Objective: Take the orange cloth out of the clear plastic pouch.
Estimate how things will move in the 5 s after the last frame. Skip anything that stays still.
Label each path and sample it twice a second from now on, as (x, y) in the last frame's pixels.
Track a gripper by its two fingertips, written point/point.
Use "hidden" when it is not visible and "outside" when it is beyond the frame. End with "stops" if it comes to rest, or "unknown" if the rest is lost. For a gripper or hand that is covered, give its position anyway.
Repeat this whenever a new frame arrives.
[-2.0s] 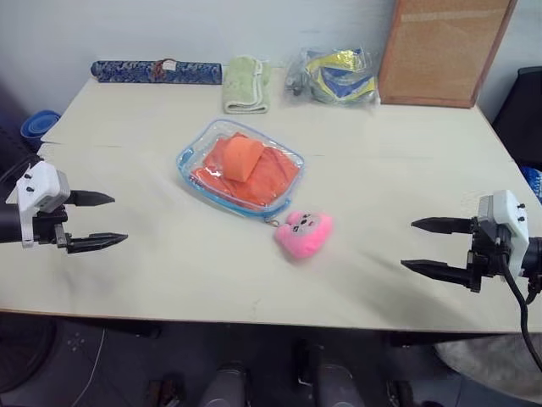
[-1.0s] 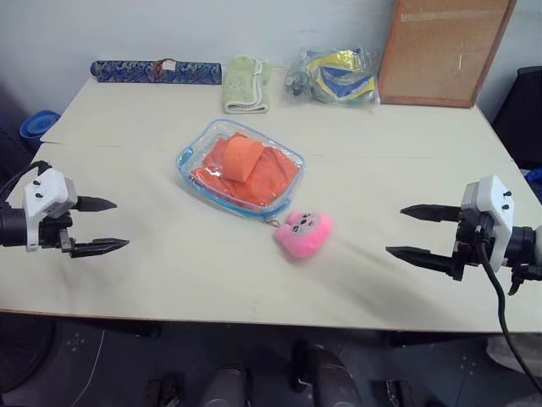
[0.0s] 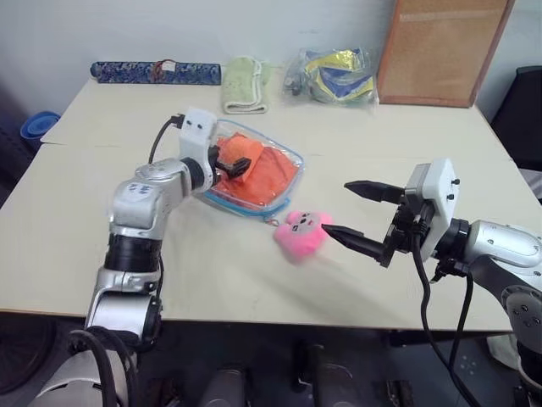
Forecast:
orange foam block: (243, 158) (247, 158) (228, 148) (70, 198) (72, 206) (74, 215) (75, 216) (75, 216) hidden (75, 216) (75, 216)
clear plastic pouch with blue zipper: (241, 169) (241, 169) (241, 169) (241, 169) (241, 169) (241, 169) (241, 169) (241, 169) (243, 169) (251, 187) (262, 211)
orange cloth: (246, 171) (246, 171) (246, 171) (246, 171) (246, 171) (246, 171) (246, 171) (246, 171) (247, 172) (254, 188) (264, 212)
pink plush keychain: (303, 234) (303, 234) (303, 234) (303, 234) (303, 234) (303, 234) (303, 234) (303, 234) (304, 234) (317, 249) (337, 270)
left gripper: (227, 146)/(250, 161) (240, 156)/(267, 170) (215, 149)/(238, 160) (59, 198)/(86, 203) (79, 166)/(109, 178) (99, 134)/(131, 154) (175, 148)/(181, 188) (196, 153)/(198, 184) (203, 168)/(203, 179) (206, 196)/(206, 200) (220, 228)/(220, 232)
right gripper: (344, 185)/(321, 226) (343, 186)/(320, 225) (346, 188)/(324, 228) (324, 191)/(307, 232) (323, 191)/(307, 232) (322, 192)/(307, 232) (331, 189)/(312, 229) (340, 191)/(317, 228) (341, 194)/(317, 233) (345, 206)/(326, 248) (355, 219)/(341, 264)

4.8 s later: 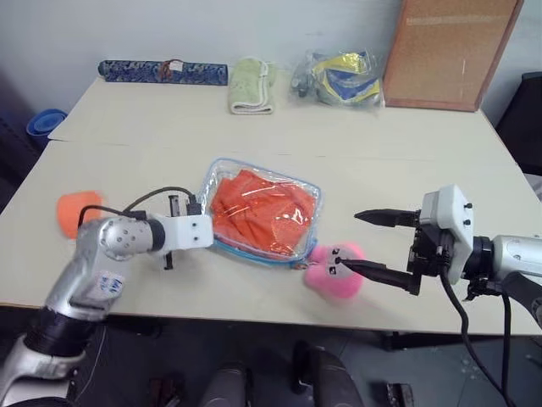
clear plastic pouch with blue zipper: (259, 211) (266, 211) (264, 211) (260, 212) (258, 212) (257, 212) (257, 212) (250, 206) (249, 202) stops
orange cloth: (262, 213) (269, 211) (268, 212) (266, 213) (264, 213) (263, 213) (264, 213) (257, 206) (255, 203) stops
pink plush keychain: (335, 270) (340, 270) (338, 269) (336, 269) (335, 267) (337, 250) (326, 254) (315, 243) (313, 234) (313, 233) (308, 240)
left gripper: (213, 229)/(213, 233) (229, 226)/(231, 230) (226, 237)/(225, 252) (219, 251)/(213, 280) (219, 250)/(212, 283) (226, 241)/(220, 272) (256, 223)/(250, 253) (292, 224)/(288, 252) (306, 216)/(309, 243) (307, 213)/(312, 240) (301, 223)/(305, 246)
right gripper: (354, 216)/(340, 261) (357, 223)/(343, 268) (354, 236)/(339, 274) (350, 250)/(333, 280) (350, 258)/(338, 278) (352, 249)/(348, 260) (335, 254)/(334, 259) (321, 244)/(320, 247) (315, 234)/(314, 237) (314, 233)/(313, 236) (312, 227)/(312, 240)

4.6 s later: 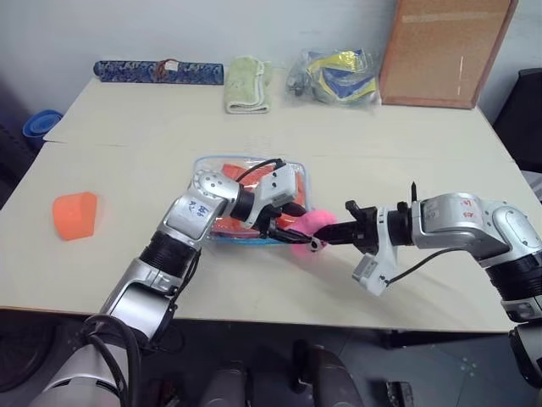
clear plastic pouch with blue zipper: (249, 201) (249, 200) (249, 200) (249, 199) (249, 200) (248, 200) (261, 202) (287, 204) (299, 209) (301, 212) (302, 214)
orange cloth: (255, 203) (255, 202) (254, 201) (254, 201) (253, 201) (253, 202) (265, 204) (292, 207) (303, 213) stops
pink plush keychain: (313, 233) (306, 242) (299, 251) (296, 258) (294, 258) (292, 258) (265, 246) (212, 219) (195, 213) (207, 220) (211, 223)
left gripper: (307, 213)/(312, 240) (300, 225)/(304, 248) (293, 238)/(296, 255) (290, 248)/(292, 261) (288, 248)/(290, 261) (286, 248)/(288, 261) (258, 237)/(261, 247) (207, 214)/(208, 220) (177, 202)/(182, 210) (161, 189)/(176, 208) (217, 181)/(217, 220)
right gripper: (314, 233)/(313, 237) (311, 226)/(312, 241) (308, 219)/(311, 245) (300, 213)/(302, 237) (296, 222)/(297, 238) (291, 232)/(293, 239) (309, 237)/(311, 241) (339, 242)/(341, 246) (354, 241)/(354, 255) (361, 225)/(353, 263) (350, 224)/(334, 269)

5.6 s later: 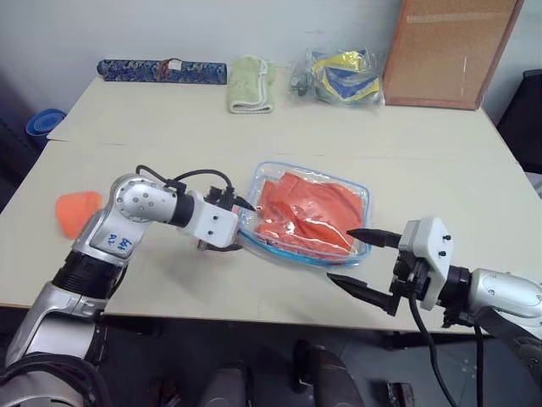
clear plastic pouch with blue zipper: (306, 214) (307, 213) (313, 218) (322, 208) (323, 204) (324, 200) (324, 200) (323, 196) (321, 196) (334, 198) (329, 192)
orange cloth: (309, 215) (309, 215) (316, 220) (322, 209) (323, 204) (324, 200) (324, 200) (321, 196) (319, 195) (322, 231) (333, 282)
pink plush keychain: (213, 223) (213, 224) (228, 236) (241, 238) (249, 238) (256, 238) (257, 238) (257, 240) (259, 242) (254, 221) (252, 211)
left gripper: (256, 211)/(244, 247) (255, 214)/(250, 232) (265, 228)/(268, 234) (282, 219)/(284, 224) (289, 218)/(292, 222) (296, 217)/(298, 220) (296, 217)/(299, 220) (296, 216)/(299, 220) (296, 215)/(299, 219) (279, 186)/(280, 189) (268, 178)/(270, 181)
right gripper: (346, 232)/(326, 274) (347, 230)/(326, 270) (347, 232)/(326, 273) (338, 231)/(324, 259) (336, 220)/(322, 243) (334, 210)/(318, 231) (330, 198)/(313, 223) (320, 187)/(302, 215) (308, 202)/(304, 209) (329, 248)/(328, 252) (355, 288)/(355, 292)

